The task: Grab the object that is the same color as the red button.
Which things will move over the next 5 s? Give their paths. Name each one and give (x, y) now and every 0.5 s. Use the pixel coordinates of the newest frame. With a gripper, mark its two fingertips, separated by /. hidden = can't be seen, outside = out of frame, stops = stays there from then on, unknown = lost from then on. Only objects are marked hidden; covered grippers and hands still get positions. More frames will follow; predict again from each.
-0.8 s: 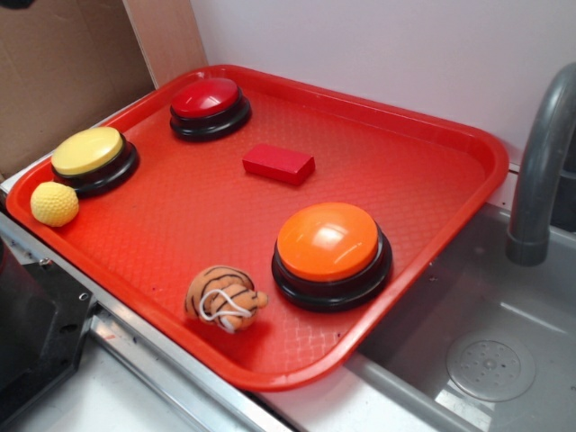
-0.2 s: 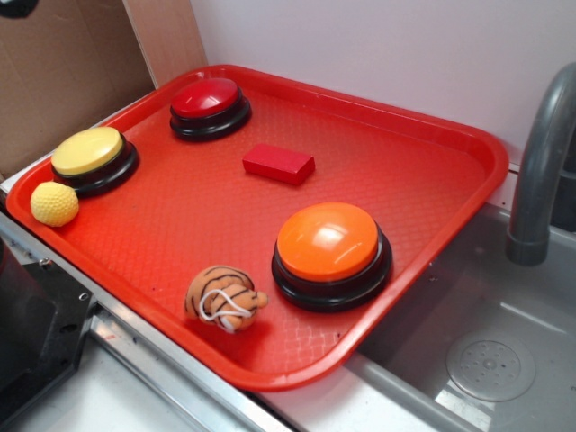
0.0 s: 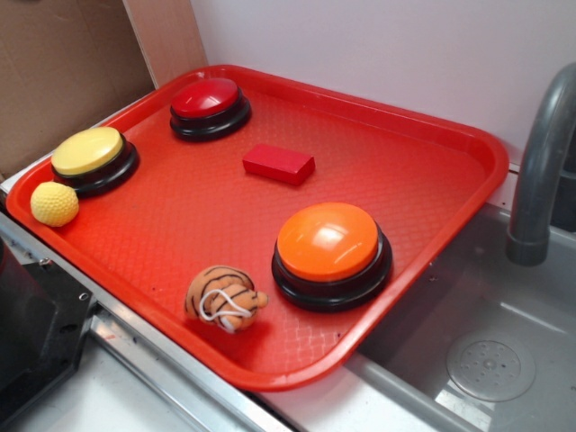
red rectangular block: (279, 164) (279, 164) (279, 164) (279, 164) (279, 164) (280, 164) (284, 167) (287, 169) (290, 171) (300, 177) (303, 182)
robot's right gripper: outside outside outside (255, 59)/(215, 84) (271, 116)/(242, 148) (267, 131)/(244, 164) (260, 158)/(236, 191) (276, 164)/(250, 200) (302, 139)/(277, 177) (309, 166)/(279, 203) (310, 183)/(282, 216)

